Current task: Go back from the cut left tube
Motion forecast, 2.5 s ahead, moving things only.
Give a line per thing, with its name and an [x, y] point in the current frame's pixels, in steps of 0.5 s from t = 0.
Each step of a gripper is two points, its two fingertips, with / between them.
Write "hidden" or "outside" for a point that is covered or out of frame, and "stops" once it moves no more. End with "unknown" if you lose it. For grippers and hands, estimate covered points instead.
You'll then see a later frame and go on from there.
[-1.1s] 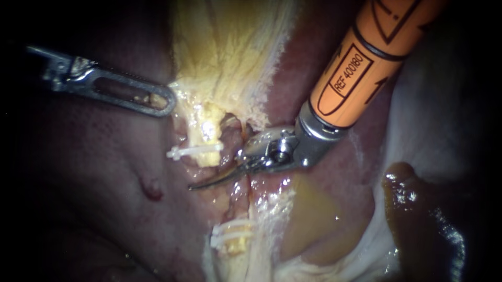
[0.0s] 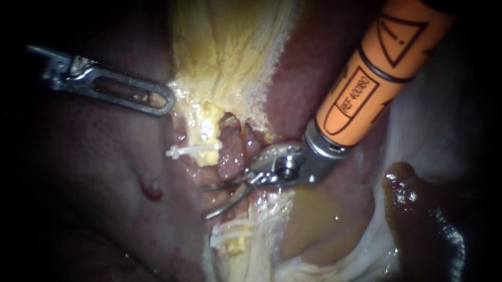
yellow gallbladder with clipped duct: [225, 66] [225, 66] [225, 66] [231, 67] [240, 69] [241, 70]
left gripper: [173, 99]/[170, 104] [172, 98]/[169, 103] [173, 98]/[169, 103] [187, 100]/[183, 105] [209, 104]/[206, 110] [214, 105]/[211, 110]
right gripper: [201, 189]/[205, 218] [256, 160]/[260, 201] [290, 146]/[294, 192] [303, 144]/[308, 188] stops

